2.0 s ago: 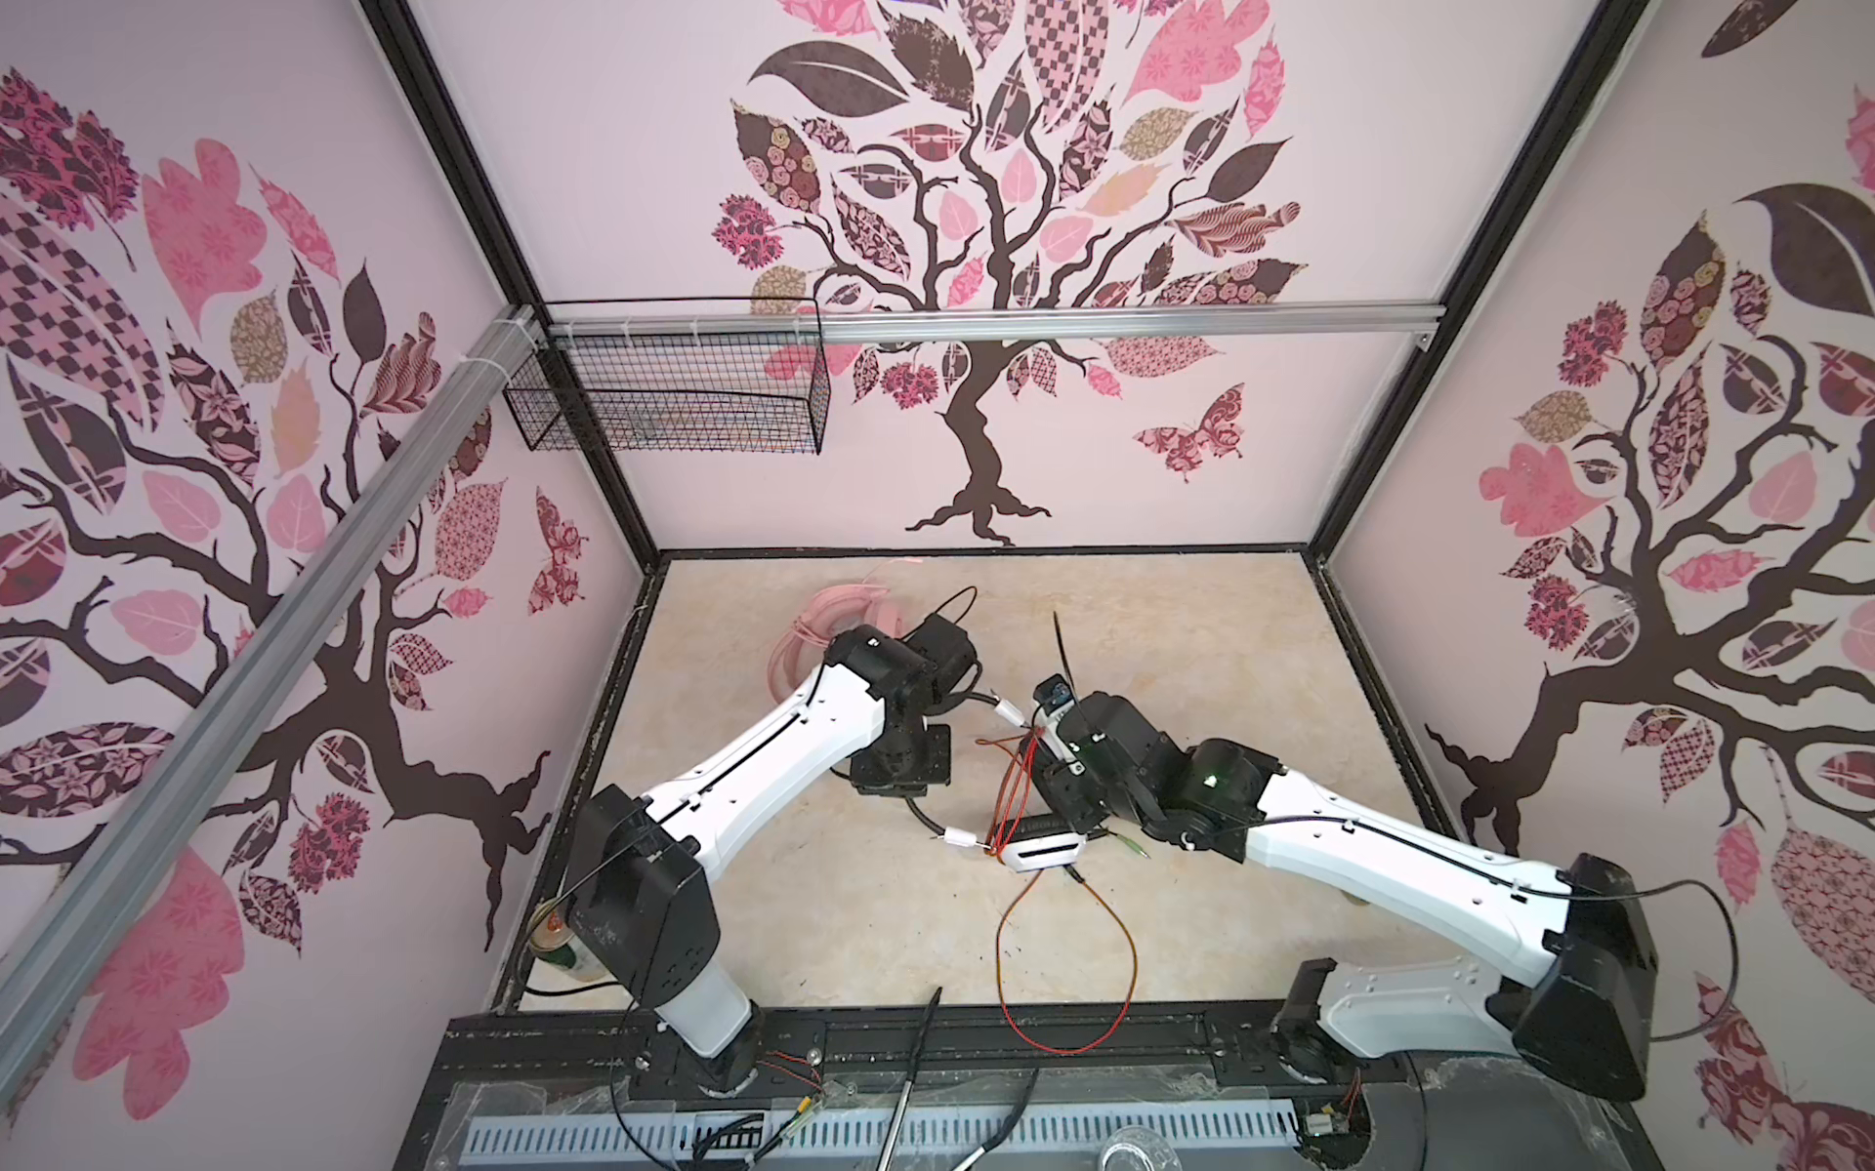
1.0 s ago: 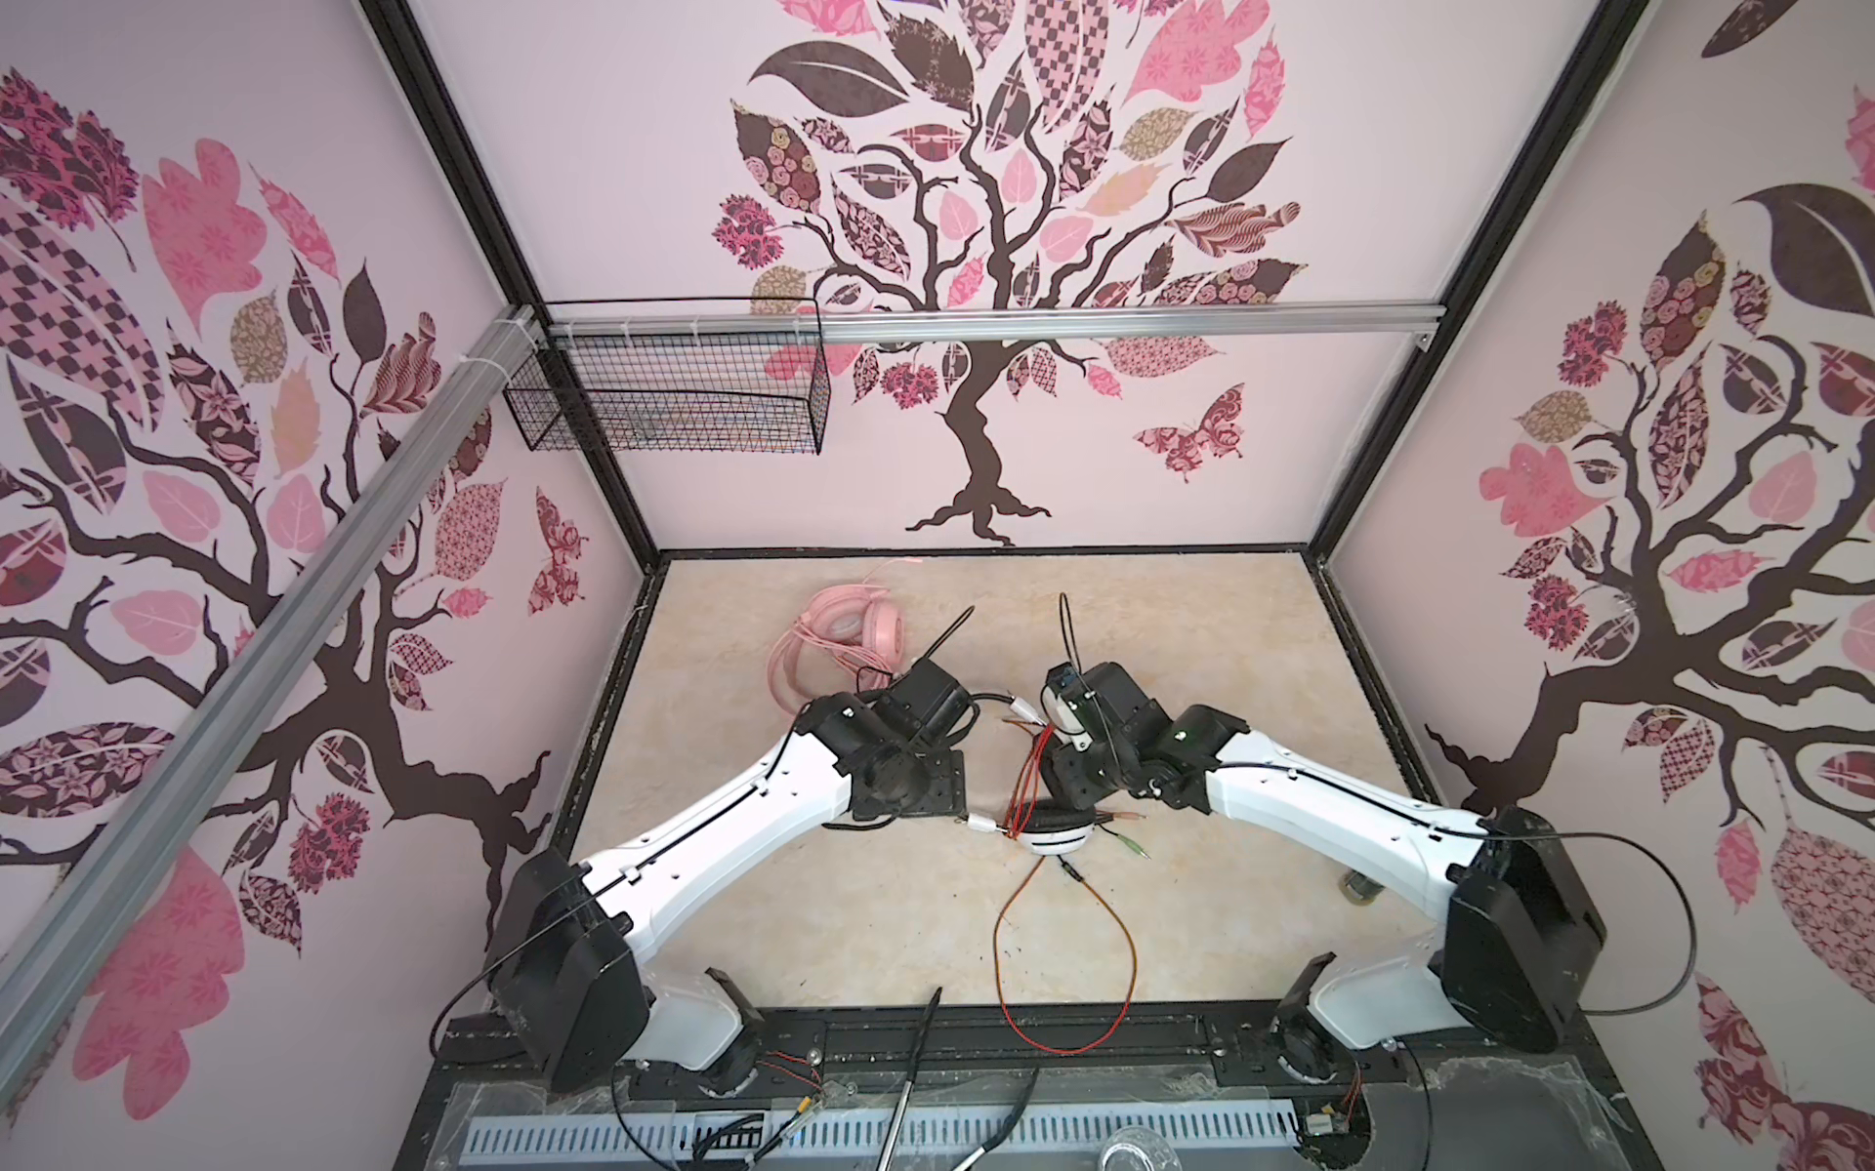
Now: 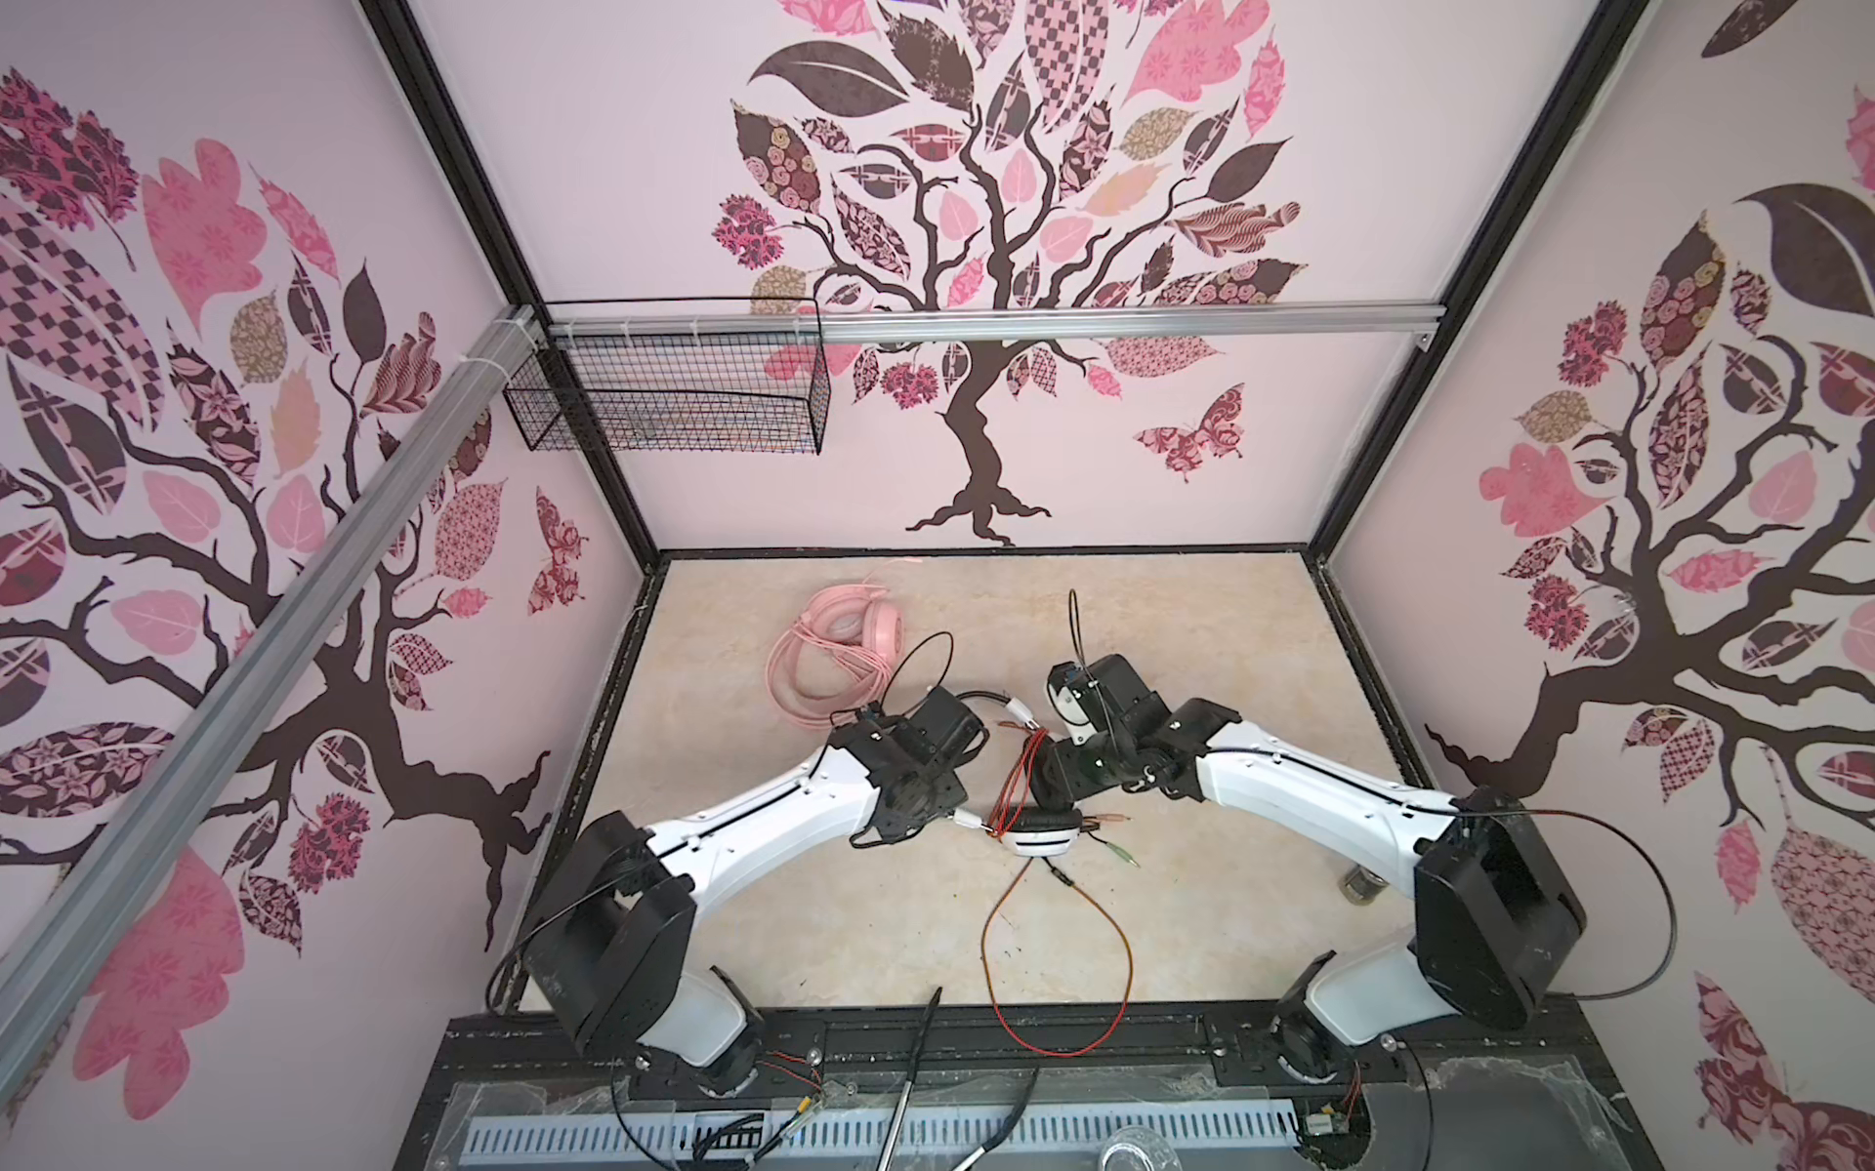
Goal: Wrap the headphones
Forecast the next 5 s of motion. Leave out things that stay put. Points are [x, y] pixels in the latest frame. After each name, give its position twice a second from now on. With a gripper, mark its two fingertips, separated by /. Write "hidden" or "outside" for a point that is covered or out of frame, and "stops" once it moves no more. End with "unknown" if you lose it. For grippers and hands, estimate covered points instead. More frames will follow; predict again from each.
white and black headphones with red cable: [1011, 785] [1005, 782] [1004, 782] [998, 785] [992, 785] [981, 788] [968, 787] [954, 752] [961, 646] [963, 566] [959, 566]
robot's left gripper: [905, 816]/[945, 792] [916, 812]/[948, 785] [918, 810]/[941, 790] [921, 799]/[924, 797] [912, 799]/[915, 797] [897, 791]/[900, 789] [882, 786]/[885, 784] [866, 740]/[869, 739] [868, 652]/[872, 651] [864, 575]/[868, 573] [859, 578]/[862, 576]
robot's right gripper: [1046, 772]/[1070, 763] [1040, 771]/[1065, 764] [1040, 772]/[1064, 764] [1038, 774]/[1061, 766] [1047, 782]/[1070, 765] [1033, 794]/[1061, 771] [1024, 824]/[1064, 786] [1062, 776]/[1101, 762] [1046, 788]/[1079, 782] [1020, 754]/[1047, 748] [1010, 746]/[1029, 745]

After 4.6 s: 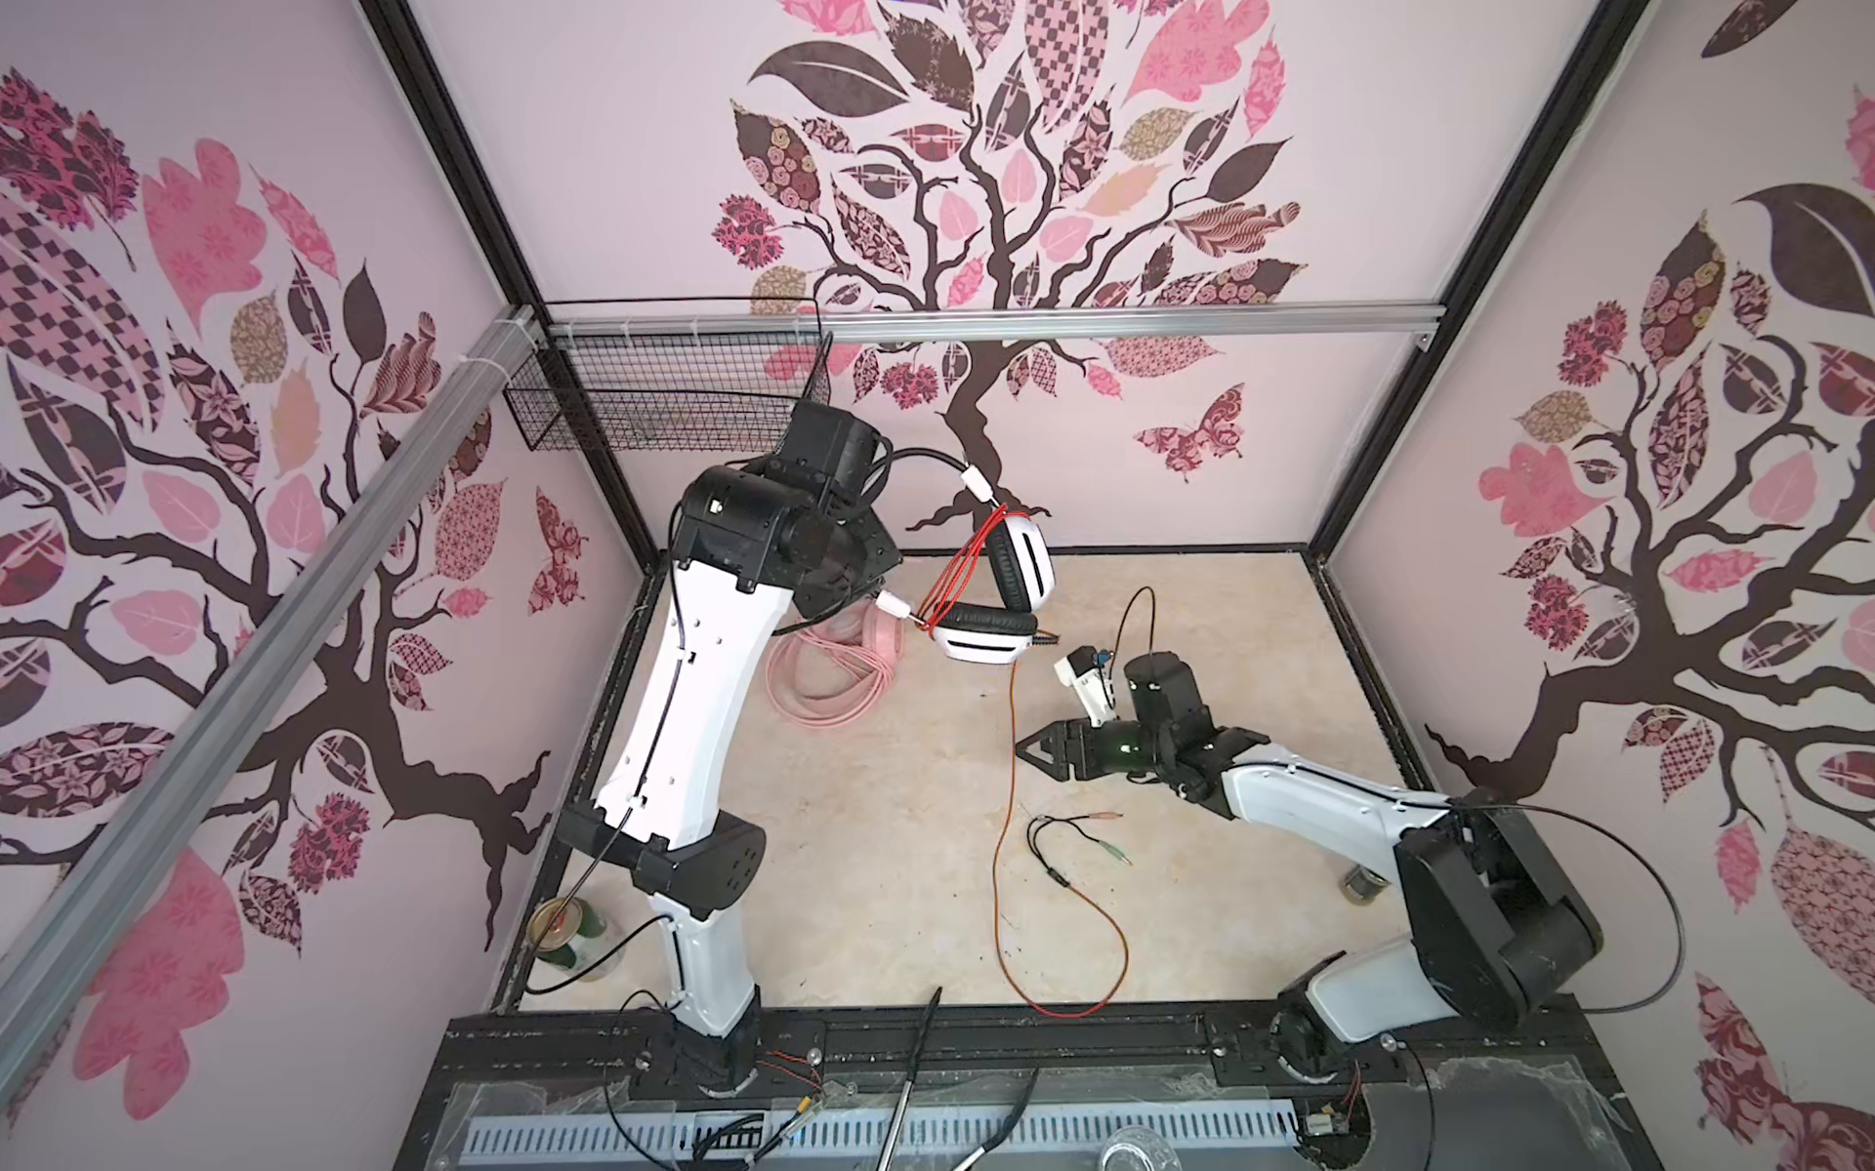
white and black headphones with red cable: [961, 565] [958, 566] [956, 568] [947, 568] [936, 567] [957, 549] [966, 537] [941, 556] [919, 595] [916, 654] [922, 703]
robot's left gripper: [862, 574]/[865, 572] [857, 578]/[860, 576] [855, 580]/[858, 577] [852, 582]/[855, 580] [837, 589]/[840, 586] [888, 589]/[890, 586] [918, 591]/[920, 588] [858, 592]/[860, 589] [836, 617]/[839, 614] [826, 662]/[828, 660] [843, 709]/[847, 708]
robot's right gripper: [1016, 749]/[1041, 744] [1011, 749]/[1030, 747] [1015, 760]/[1033, 759] [1012, 765]/[1029, 764] [1001, 804]/[1003, 804] [986, 815]/[988, 815] [978, 796]/[980, 796] [967, 853]/[969, 851] [972, 820]/[974, 818] [1014, 676]/[1017, 674] [1006, 620]/[1008, 618]

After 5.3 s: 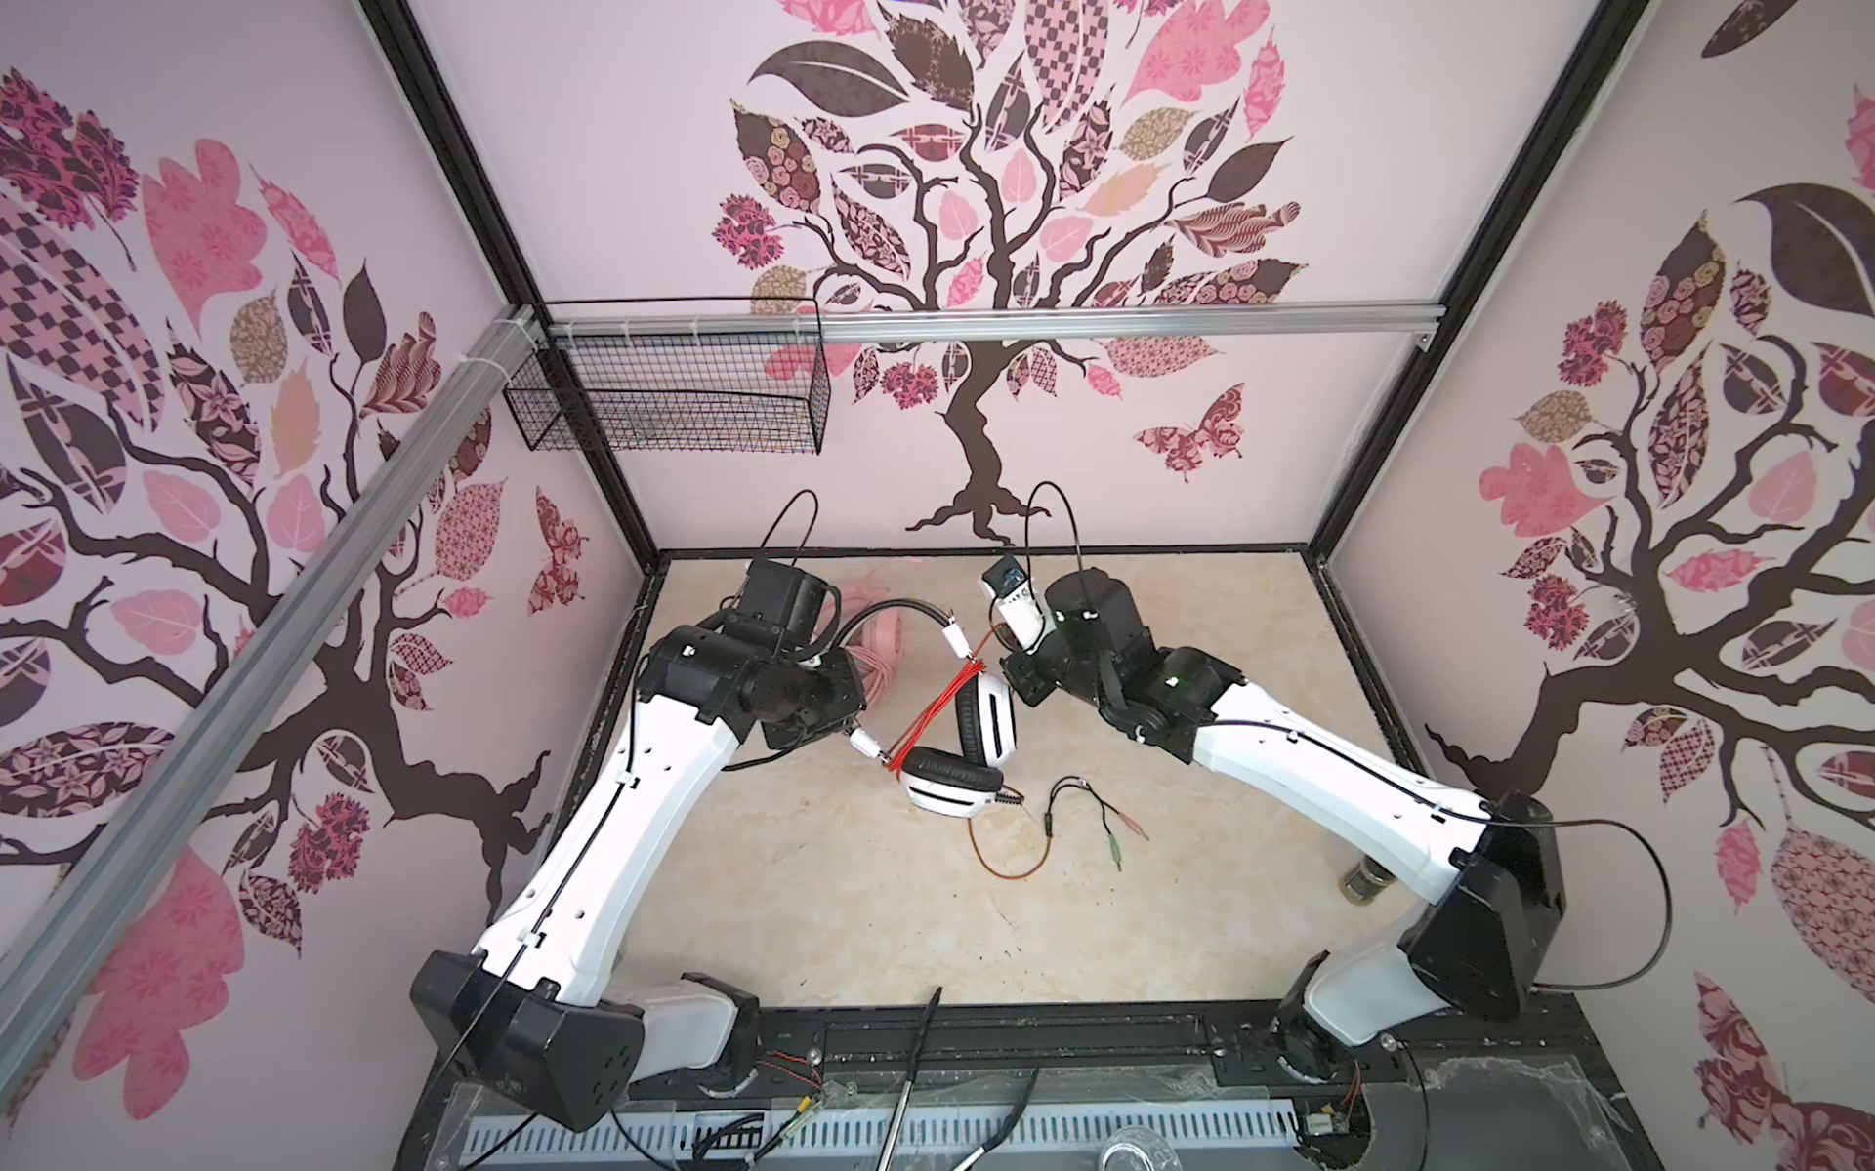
white and black headphones with red cable: [932, 720] [930, 666] [929, 612] [927, 596] [924, 592] [928, 577] [927, 570] [921, 593] [917, 624] [918, 669] [930, 739]
robot's left gripper: [852, 712]/[855, 711] [864, 696]/[867, 694] [847, 628]/[849, 625] [845, 620]/[847, 617] [839, 617]/[841, 614] [845, 613]/[848, 610] [858, 617]/[859, 614] [834, 657]/[835, 654] [835, 664]/[837, 661] [839, 680]/[841, 678] [848, 736]/[851, 735]
robot's right gripper: [1003, 630]/[1006, 628] [1008, 659]/[1027, 647] [1013, 742]/[1038, 727] [965, 800]/[985, 786] [953, 804]/[964, 797] [966, 838]/[968, 837] [942, 894]/[944, 892] [952, 883]/[954, 879] [988, 792]/[991, 788] [1026, 687]/[1029, 684] [1038, 610]/[1040, 607]

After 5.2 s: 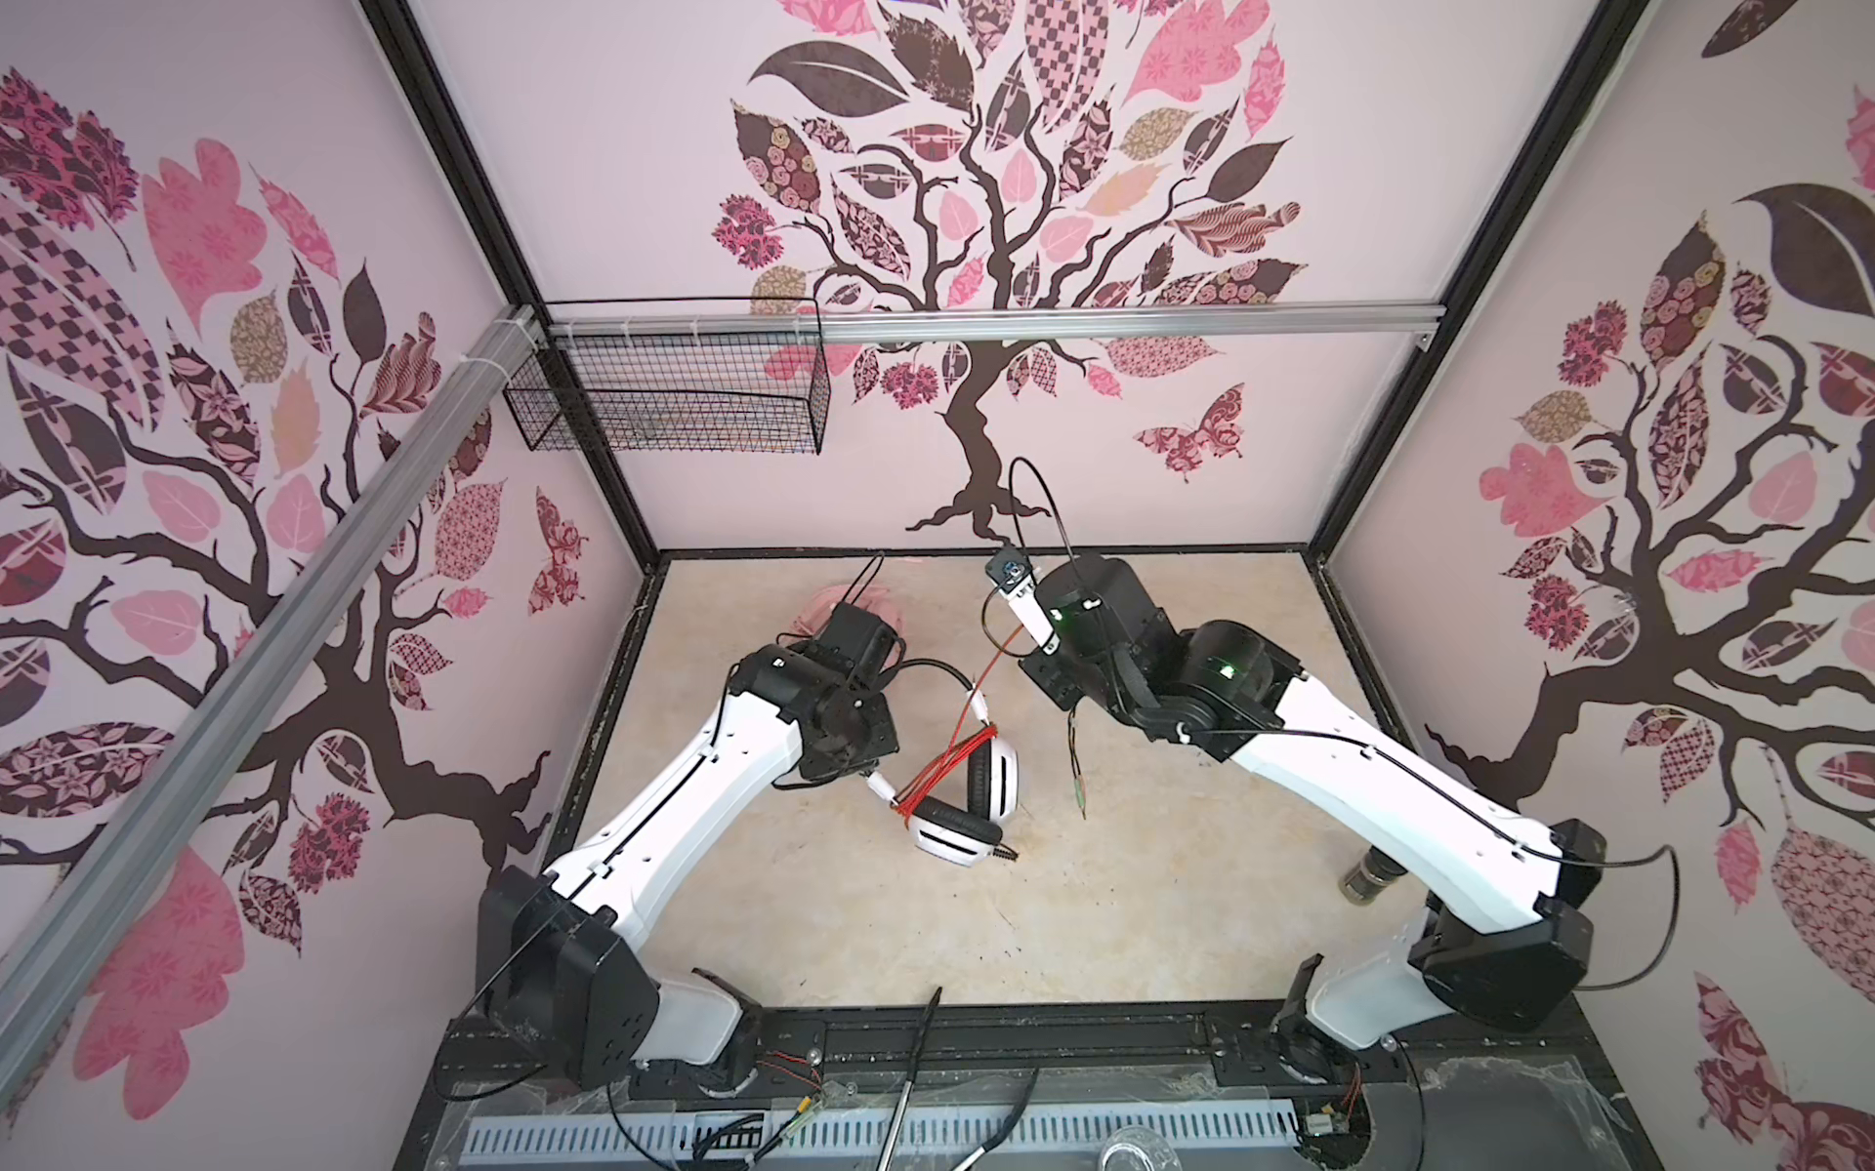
white and black headphones with red cable: [941, 770] [946, 764] [937, 717] [931, 696] [924, 674] [923, 666] [932, 657] [938, 626] [941, 611] stops
robot's left gripper: [864, 755]/[867, 754] [865, 753]/[868, 752] [855, 707]/[859, 705] [829, 675]/[831, 673] [825, 691]/[827, 688] [832, 706]/[835, 703] [843, 702]/[846, 699] [840, 658]/[843, 655] stops
robot's right gripper: [1044, 620]/[1047, 618] [1073, 657]/[1076, 655] [1046, 706]/[1091, 684] [1135, 677]/[1174, 690] [1107, 691]/[1137, 714] [1097, 687]/[1136, 709] [1050, 705]/[1087, 715] [988, 700]/[1017, 696] [972, 729]/[991, 725] [964, 745]/[986, 732] [963, 749]/[989, 729]

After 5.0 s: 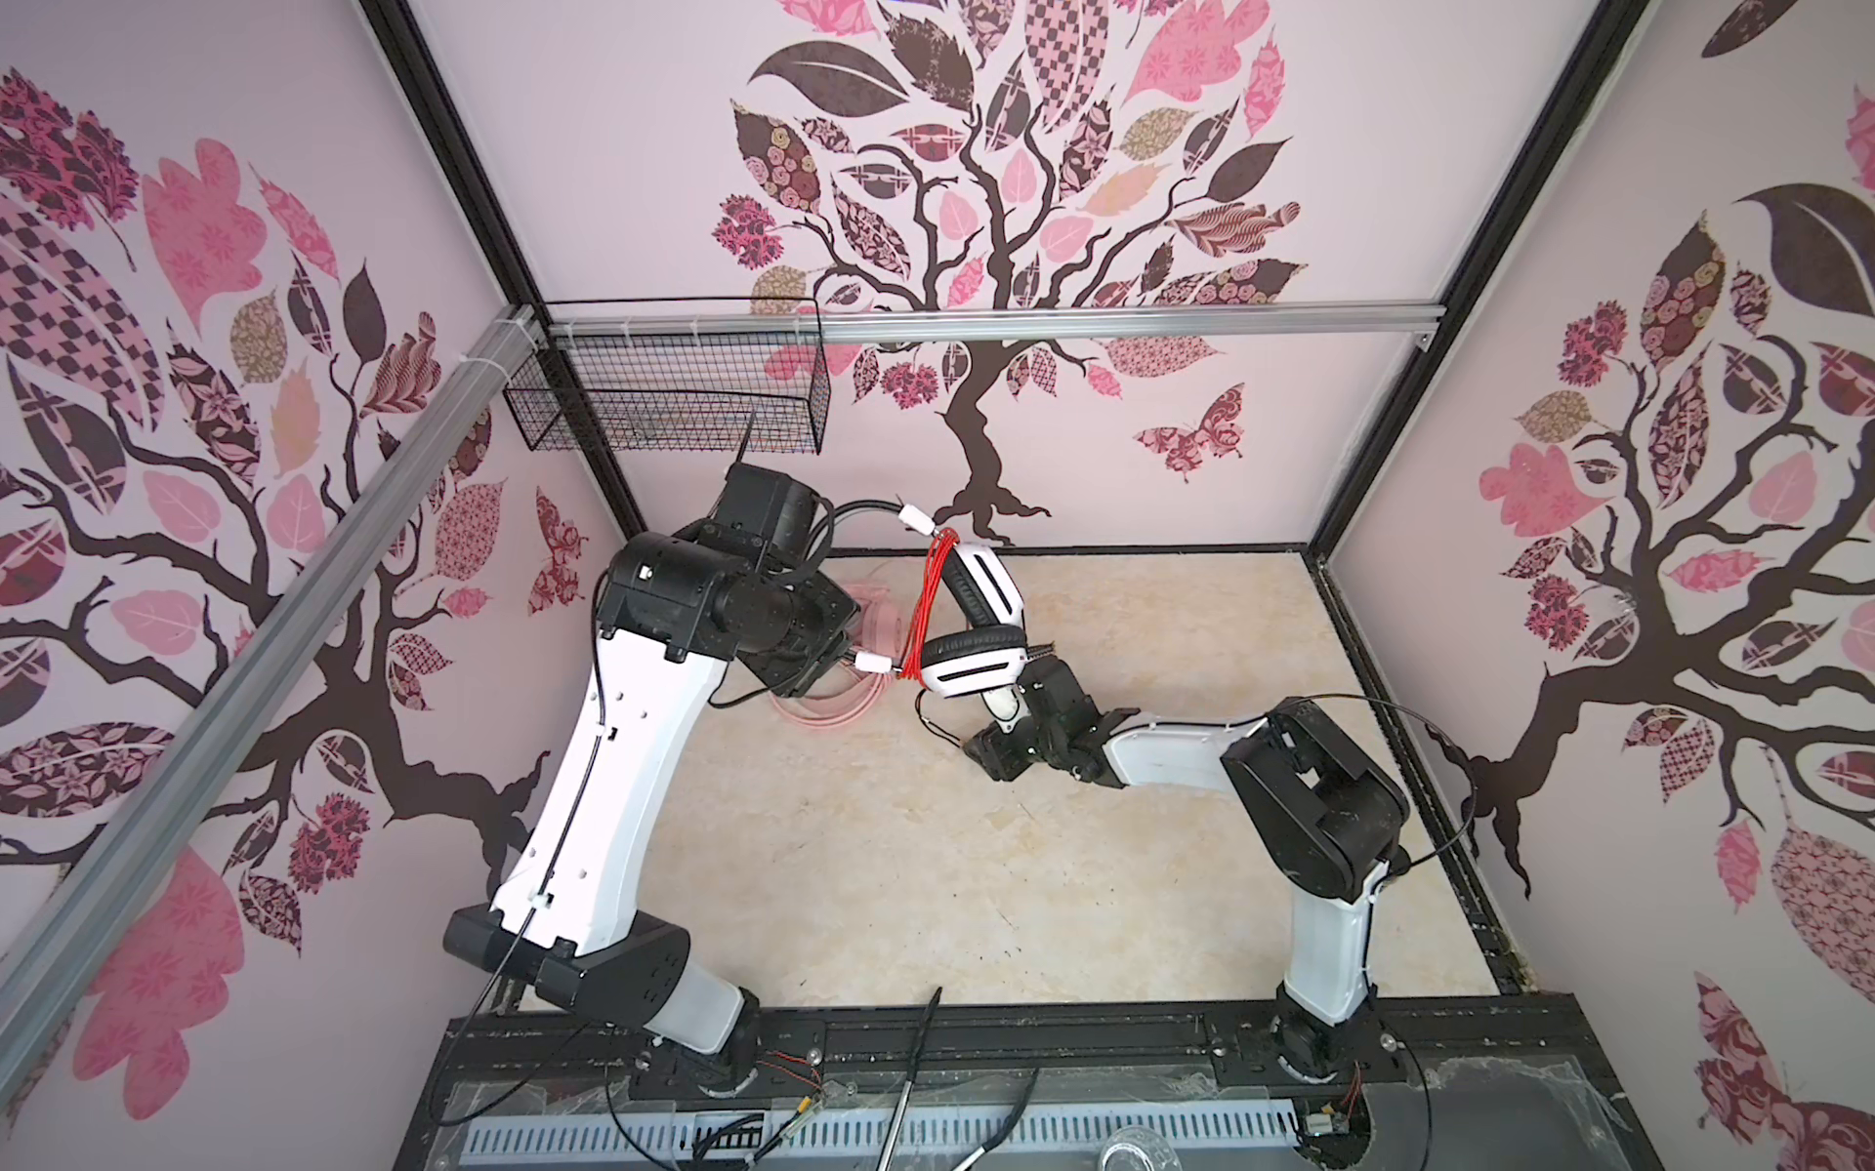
white and black headphones with red cable: [941, 609] [938, 609] [937, 609] [935, 606] [923, 590] [914, 575] [932, 583] [937, 611] [941, 639] stops
robot's left gripper: [842, 648]/[844, 645] [840, 648]/[843, 644] [839, 648]/[842, 644] [839, 648]/[842, 645] [815, 631]/[817, 628] [812, 612]/[814, 609] [842, 634]/[844, 631] [870, 682]/[872, 679] [864, 698]/[866, 694] [861, 696]/[863, 693] [844, 695]/[846, 692]
robot's right gripper: [963, 749]/[989, 729] [946, 741]/[966, 723] [946, 739]/[962, 726] [953, 742]/[959, 736] [975, 799]/[979, 794] [999, 853]/[1003, 848] [959, 871]/[963, 864] [955, 850]/[959, 840] [954, 737]/[959, 727] [946, 645]/[958, 629] [1085, 693]/[1102, 683]

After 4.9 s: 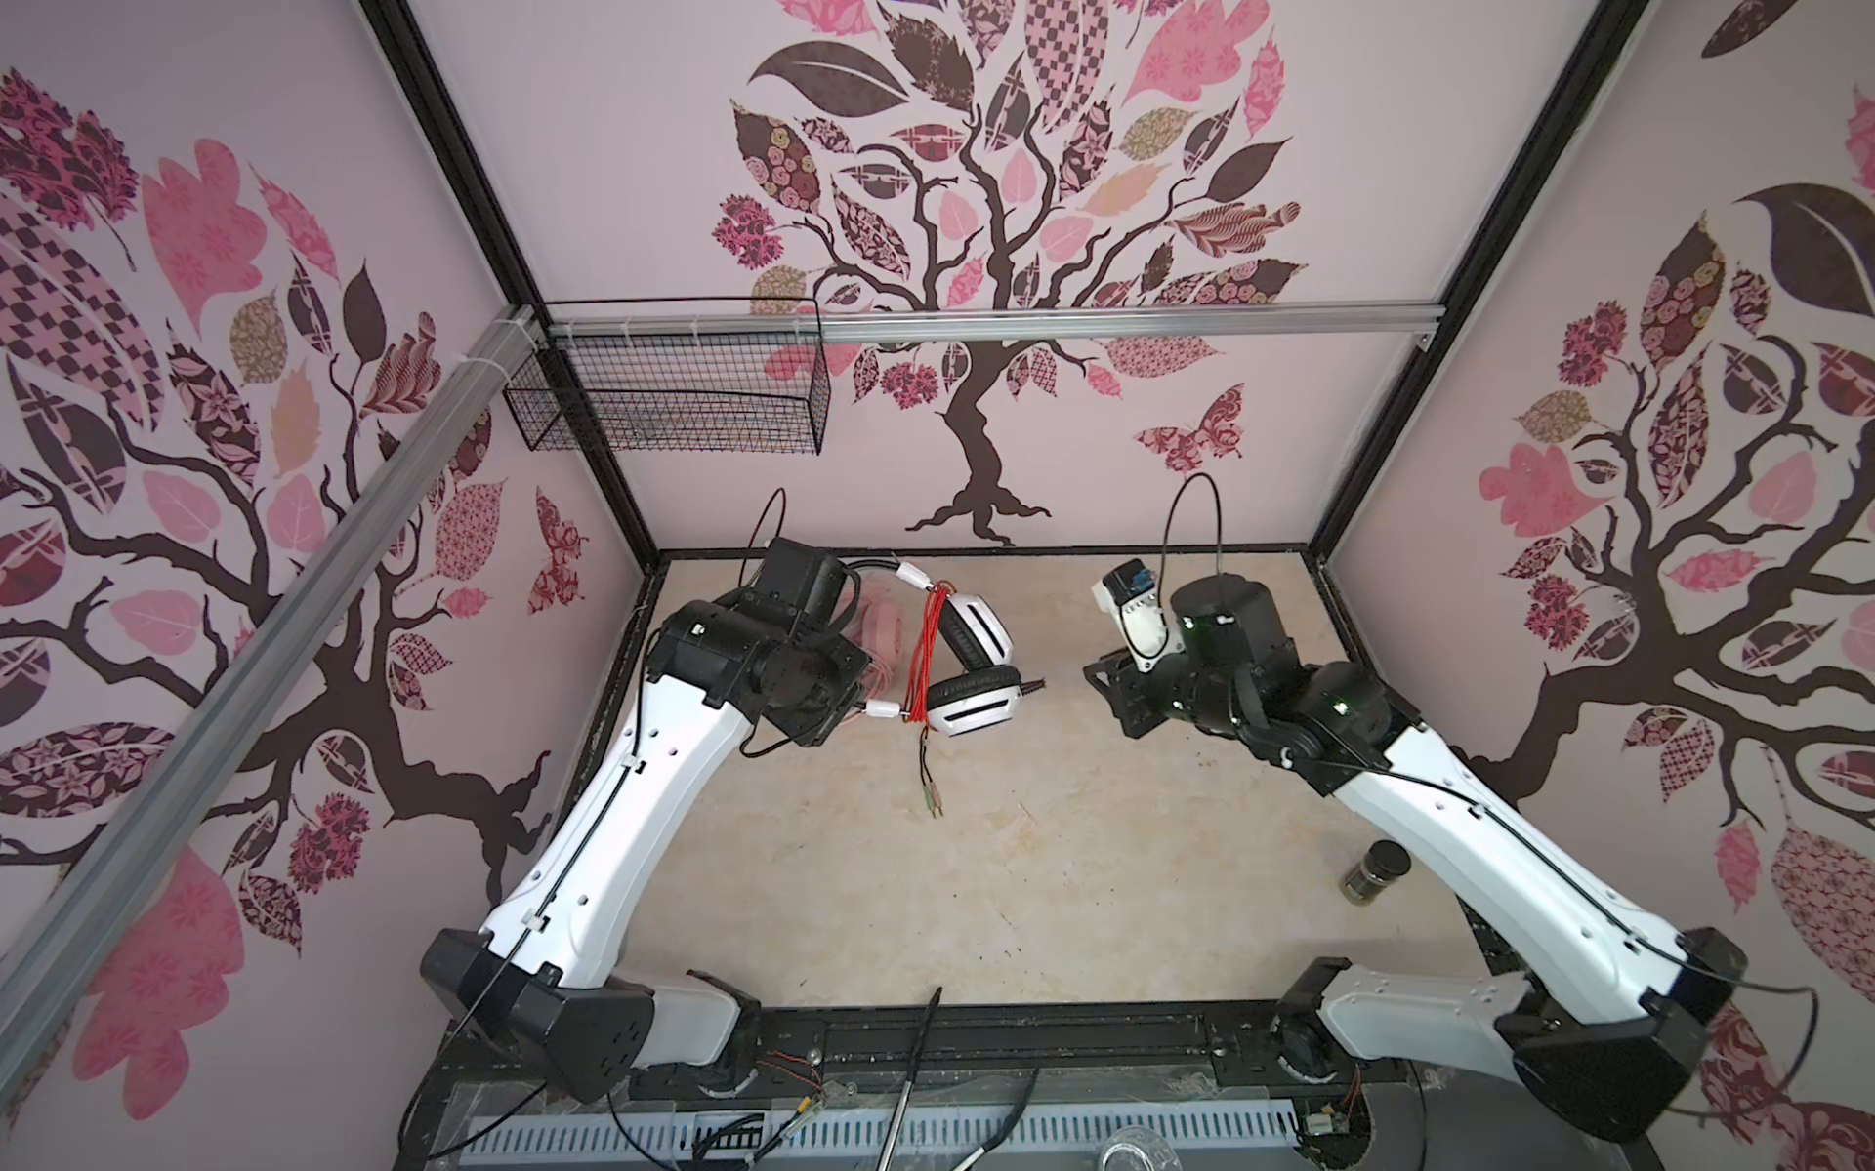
white and black headphones with red cable: [934, 653] [929, 612] [932, 609] [934, 610] [937, 612] [937, 612] [937, 612] [937, 612] [937, 609] [950, 591] [957, 566]
robot's left gripper: [850, 697]/[852, 694] [831, 652]/[834, 649] [835, 649]/[837, 646] [838, 651]/[840, 648] [840, 652]/[842, 648] [840, 652]/[842, 648] [840, 652]/[842, 649] [840, 652]/[843, 649] [839, 652]/[842, 648] [853, 643]/[855, 640] [875, 627]/[877, 623]
robot's right gripper: [1080, 675]/[1095, 666] [1029, 778]/[1050, 765] [963, 765]/[982, 753] [947, 745]/[966, 733] [939, 739]/[961, 726] [934, 721]/[956, 706] [936, 759]/[952, 747] [947, 774]/[960, 765] [959, 783]/[963, 781] [983, 837]/[987, 833] [1012, 853]/[1016, 849]

